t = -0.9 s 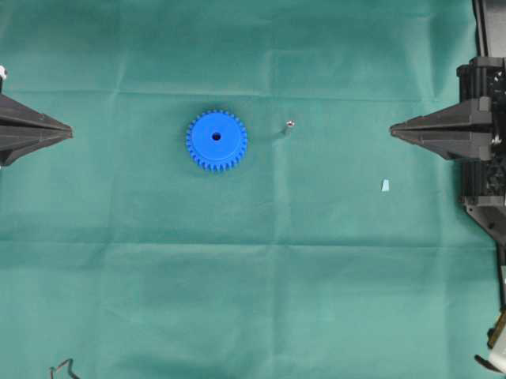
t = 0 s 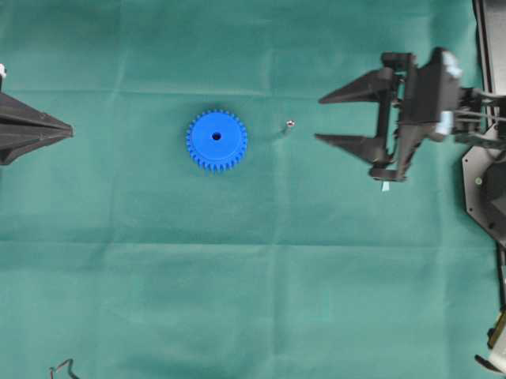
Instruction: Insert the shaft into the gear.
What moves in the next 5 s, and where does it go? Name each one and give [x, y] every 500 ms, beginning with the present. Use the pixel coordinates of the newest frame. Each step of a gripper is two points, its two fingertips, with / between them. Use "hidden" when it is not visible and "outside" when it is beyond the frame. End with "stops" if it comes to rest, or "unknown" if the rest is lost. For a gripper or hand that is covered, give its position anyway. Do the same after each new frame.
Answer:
small metal shaft: [289, 127] [289, 127] [289, 127] [289, 126] [284, 120] [252, 119] [221, 121] [215, 127] [216, 132] stops
robot's right gripper: [321, 140]/[328, 94] [289, 143]/[300, 107] [287, 140]/[299, 109] [292, 129]/[295, 122] [290, 124]/[293, 116] [261, 124]/[264, 116] [219, 126]/[221, 118] [221, 135]/[224, 128] [220, 135]/[223, 127] [222, 140]/[224, 133] [222, 141]/[224, 133]

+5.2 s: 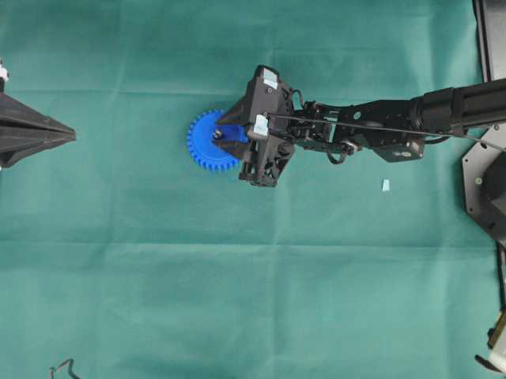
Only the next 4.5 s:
robot's right gripper: [218, 151]/[228, 122] [220, 136]/[233, 88] [291, 129]/[301, 75] [337, 131]/[345, 77] stops

